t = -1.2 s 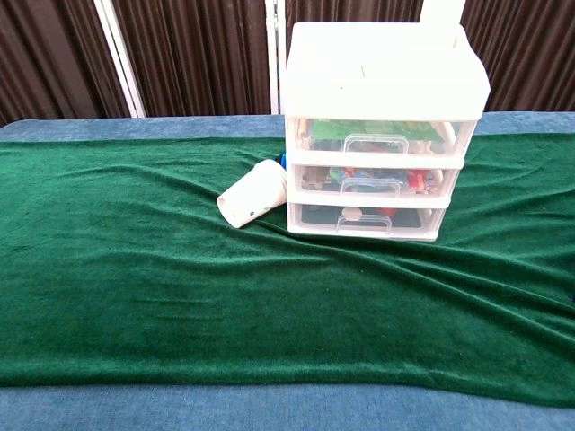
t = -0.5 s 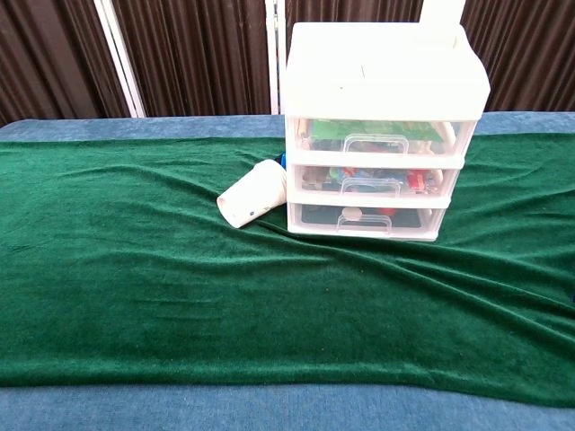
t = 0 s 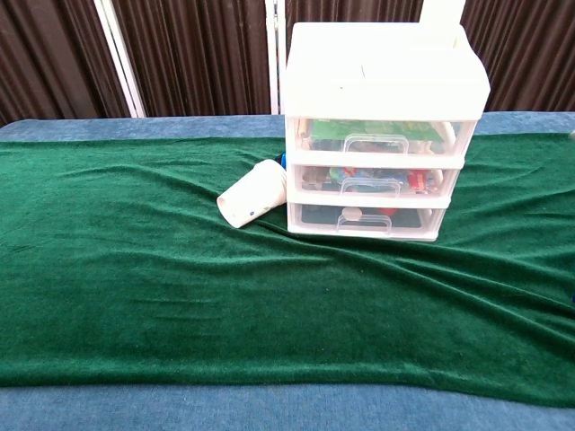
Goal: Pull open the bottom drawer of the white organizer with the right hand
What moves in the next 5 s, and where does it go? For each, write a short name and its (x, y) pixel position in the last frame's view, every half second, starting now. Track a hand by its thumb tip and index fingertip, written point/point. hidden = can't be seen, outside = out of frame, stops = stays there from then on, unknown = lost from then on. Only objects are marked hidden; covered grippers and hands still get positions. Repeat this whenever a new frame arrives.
right robot hand: (573, 207)/(570, 136) (490, 235)/(449, 196) (419, 225)/(393, 197) (383, 225)/(364, 202) (364, 220)/(349, 197) (359, 209)/(346, 189) (357, 204)/(343, 188) (357, 204)/(339, 190) (367, 207)/(338, 194) (382, 196)/(349, 178) (400, 187)/(368, 164)

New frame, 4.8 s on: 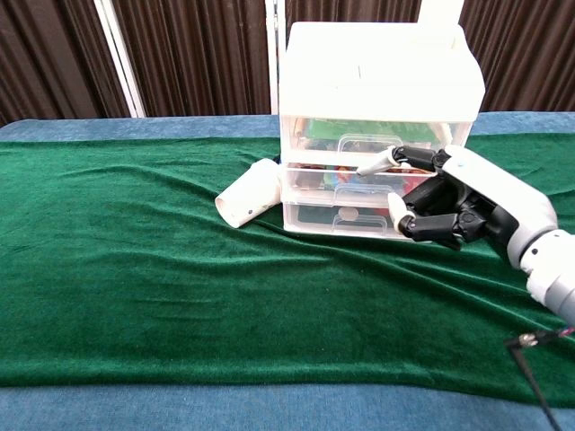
clear plastic drawer with colorful toys: (367, 182) (367, 182) (367, 182) (367, 182) (367, 182) (367, 182) (367, 183) (367, 184) (367, 186) (368, 193) (373, 203)
right robot hand: (392, 193)/(357, 171) (413, 179)/(385, 152) (415, 189)/(386, 164) (410, 192)/(380, 167) (404, 193)/(374, 169) (401, 196)/(372, 171) (400, 197)/(370, 171) (398, 198)/(370, 175) (397, 201)/(370, 184) (398, 204)/(374, 203) (411, 222)/(385, 220)

